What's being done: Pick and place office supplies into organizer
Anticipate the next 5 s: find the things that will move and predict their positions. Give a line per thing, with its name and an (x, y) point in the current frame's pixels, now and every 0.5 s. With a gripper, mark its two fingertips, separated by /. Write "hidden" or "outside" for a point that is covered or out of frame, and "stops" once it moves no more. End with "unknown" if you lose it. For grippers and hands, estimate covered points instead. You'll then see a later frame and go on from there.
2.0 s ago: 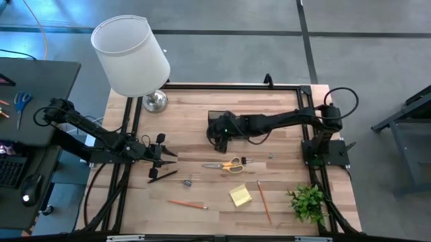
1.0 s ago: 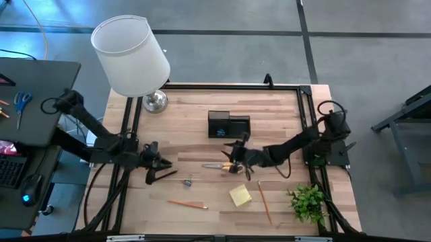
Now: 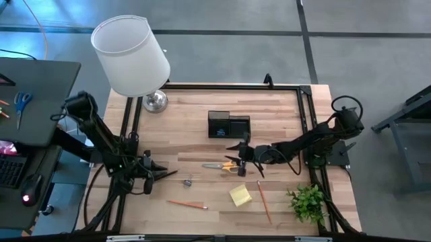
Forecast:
black pen: (163, 177) (163, 177) (163, 183) (163, 183) (163, 183) (163, 181) (163, 179) (164, 179) (168, 180) (179, 181) (185, 183)
robot's left gripper: (167, 170)/(167, 173) (166, 164)/(167, 172) (169, 171)/(169, 177) (169, 184)/(168, 189) (166, 182)/(165, 186) (167, 178)/(166, 183) (167, 177)/(167, 178) (168, 177)/(168, 178) (171, 180)/(171, 180) (182, 180)/(182, 181) (188, 185)/(188, 186)
robot's right gripper: (225, 156)/(226, 150) (225, 157)/(226, 151) (226, 158)/(227, 152) (227, 166)/(228, 159) (230, 174)/(230, 167) (231, 174)/(232, 167) (231, 172)/(232, 166) (231, 173)/(232, 166) (218, 169)/(219, 162) (199, 179)/(198, 172) (194, 186)/(193, 179)

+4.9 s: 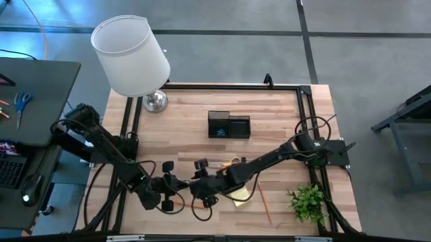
black pen: (185, 184) (186, 182) (186, 181) (198, 166) (212, 147) (221, 148) (223, 155) (224, 156) (223, 156) (221, 157) (219, 157)
robot's left gripper: (188, 185)/(188, 186) (188, 184)/(188, 185) (188, 183)/(188, 184) (185, 167)/(186, 174) (184, 156)/(187, 163) (211, 154)/(212, 161) (217, 151)/(218, 159) (217, 147)/(217, 155) (227, 151)/(228, 159) (228, 156)/(228, 158) (227, 157)/(227, 157)
robot's right gripper: (194, 185)/(192, 179) (194, 187)/(193, 180) (194, 181)/(194, 180) (206, 156)/(207, 155) (216, 146)/(216, 146) (226, 153)/(226, 152) (226, 159)/(226, 158) (226, 160)/(226, 159) (226, 159)/(226, 158) (226, 160)/(226, 159) (225, 163)/(225, 157)

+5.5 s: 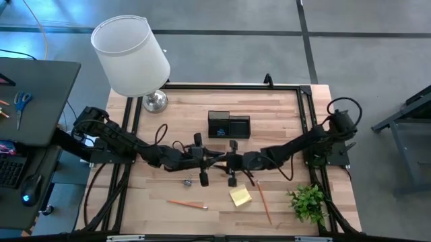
black pen: (218, 157) (213, 164) (213, 155) (208, 160) (204, 165) (203, 167) (203, 167) (206, 159) (211, 130) (215, 111) (217, 113)
robot's left gripper: (225, 154)/(225, 154) (225, 156)/(225, 157) (222, 154)/(222, 154) (213, 166)/(213, 167) (213, 164)/(213, 166) (212, 166)/(211, 167) (211, 166)/(211, 167) (208, 159)/(208, 165) (191, 149)/(192, 156) (196, 155)/(196, 162) (201, 141)/(201, 147)
robot's right gripper: (213, 166)/(213, 162) (205, 172)/(205, 169) (210, 175)/(210, 172) (221, 174)/(221, 172) (209, 164)/(209, 154) (197, 170)/(196, 161) (197, 167)/(196, 166) (200, 160)/(200, 159) (204, 122)/(205, 121) (211, 103)/(211, 102) (211, 111)/(211, 109)

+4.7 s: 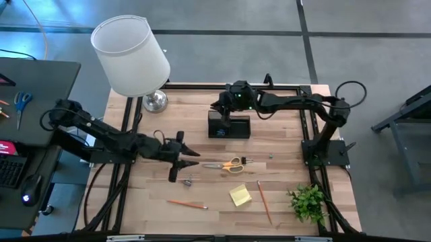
black binder clip: (246, 161) (246, 161) (246, 161) (246, 161) (246, 161) (246, 161) (246, 161) (246, 161) (246, 161) (247, 160) (234, 147)
robot's left gripper: (200, 155)/(200, 162) (200, 138)/(201, 143) (200, 139)/(201, 145) (202, 141)/(201, 148) (198, 137)/(198, 143) stops
robot's right gripper: (211, 108)/(211, 106) (212, 112)/(213, 109) (220, 116)/(221, 110) (250, 141)/(251, 134) (247, 159)/(248, 154) (244, 163)/(244, 155) (243, 165)/(243, 155) (242, 163)/(242, 153) (242, 164)/(242, 154) (245, 163)/(245, 157) (230, 150)/(230, 144)

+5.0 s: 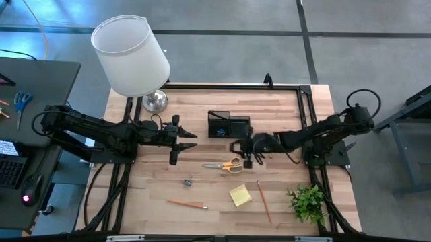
black binder clip: (234, 147) (218, 135) hidden hidden hidden (220, 132) stops
yellow-handled scissors: (226, 166) (226, 166) (226, 166) (226, 166) (226, 166) (226, 166) (229, 164) (232, 161) stops
robot's left gripper: (198, 137)/(197, 144) (198, 138)/(197, 144) (198, 138)/(197, 144) (197, 138)/(197, 144) (191, 136)/(190, 142) (186, 135)/(186, 141) stops
robot's right gripper: (230, 150)/(230, 144) (215, 137)/(215, 132) (216, 131)/(217, 125) (216, 133)/(217, 125) (208, 162)/(206, 153) (202, 176)/(199, 169) (237, 173)/(236, 166) (242, 168)/(241, 162) (247, 159)/(247, 153) (251, 154)/(251, 149) (245, 154)/(246, 149)

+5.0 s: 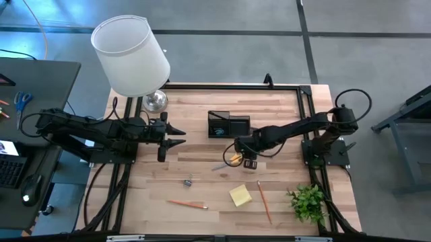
yellow-handled scissors: (232, 161) (232, 161) (234, 160) (232, 143) (233, 140) (232, 146) (232, 147) (232, 147) (231, 143) (233, 134) (235, 125)
robot's right gripper: (245, 154)/(246, 149) (247, 157)/(247, 152) (250, 158)/(250, 154) (249, 147)/(249, 147) (247, 133)/(247, 133) (245, 158)/(245, 156) (244, 154)/(243, 150) (244, 156)/(244, 152) (246, 151)/(246, 151) (251, 139)/(251, 139) (256, 119)/(256, 119)

